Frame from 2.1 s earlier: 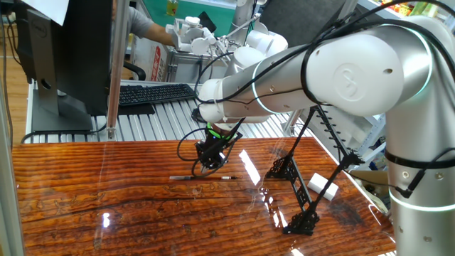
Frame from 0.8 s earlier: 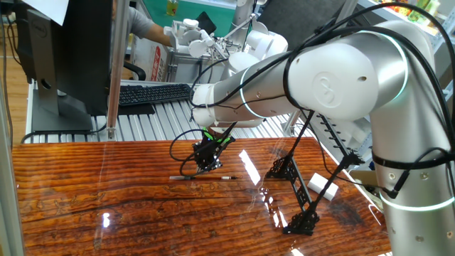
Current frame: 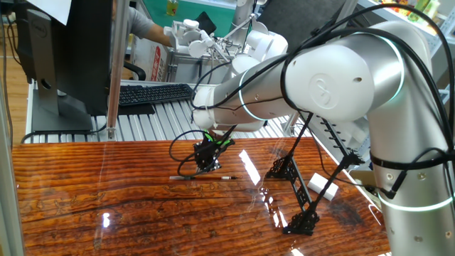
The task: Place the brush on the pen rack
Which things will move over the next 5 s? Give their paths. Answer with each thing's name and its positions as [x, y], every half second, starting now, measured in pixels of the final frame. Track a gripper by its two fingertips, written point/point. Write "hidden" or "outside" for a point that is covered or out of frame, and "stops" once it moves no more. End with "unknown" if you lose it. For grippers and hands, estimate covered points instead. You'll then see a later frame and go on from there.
gripper: [198, 172]/[198, 172] [198, 172]/[198, 172] [197, 173]/[197, 173] [197, 173]/[197, 173] [196, 171]/[199, 175] [197, 171]/[200, 175] [196, 167]/[202, 175] [197, 168]/[204, 176] [200, 171]/[207, 180] stops

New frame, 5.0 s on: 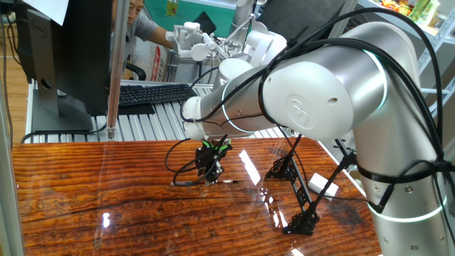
calligraphy brush: [204, 183] [204, 183] [204, 182] [204, 182] [204, 181] [204, 181] [205, 180] [206, 176] [210, 171] [213, 164] [215, 159]
gripper: [200, 174]/[206, 182] [199, 176]/[205, 184] [199, 177]/[205, 185] [200, 179]/[204, 183] [202, 180]/[203, 181] [202, 180]/[203, 181] [202, 179]/[203, 180] [203, 176]/[205, 177] [205, 170]/[206, 171] [209, 165]/[210, 166] [212, 159]/[213, 160]

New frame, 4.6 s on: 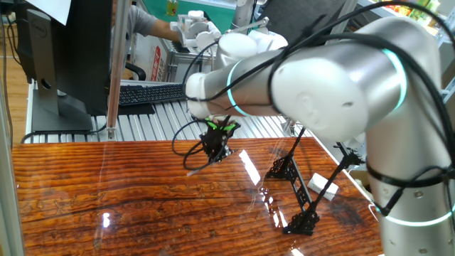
calligraphy brush: [213, 163] [216, 158] [218, 154] [221, 146] [223, 144] [224, 139] stops
gripper: [211, 160]/[212, 161] [214, 156]/[215, 157] [217, 150]/[218, 151] [219, 145]/[220, 146] [220, 144]/[221, 145] [221, 139]/[222, 140] stops

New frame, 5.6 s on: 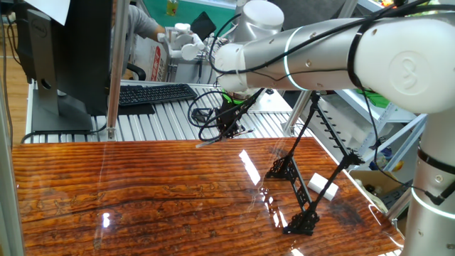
calligraphy brush: [225, 139] [225, 139] [225, 139] [224, 139] [225, 139] [225, 139] [225, 139] [224, 138] [230, 136] [236, 133] [237, 133]
gripper: [221, 138]/[222, 139] [221, 138]/[222, 139] [221, 138]/[222, 139] [221, 138]/[222, 139] [221, 138]/[222, 139] [221, 138]/[222, 139] [221, 138]/[222, 139] [220, 137]/[221, 138] [225, 135]/[226, 136] [234, 133]/[235, 135] [234, 133]/[235, 134]

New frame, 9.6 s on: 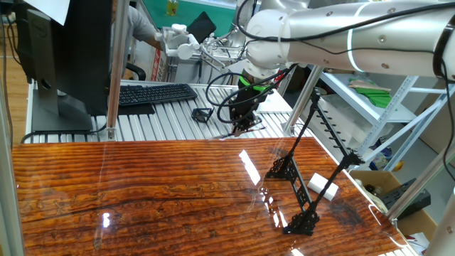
calligraphy brush: [237, 134] [238, 133] [238, 132] [240, 132] [251, 135] [261, 137] [270, 139] [276, 139] [278, 138] stops
gripper: [233, 134]/[235, 135] [233, 133]/[234, 134] [231, 132]/[232, 133] [238, 135]/[239, 136] [248, 136]/[249, 137] [257, 139]/[258, 140] [265, 143]/[266, 144] [271, 143]/[272, 144] [274, 138]/[276, 140] [275, 137]/[277, 138] [277, 135]/[278, 136]

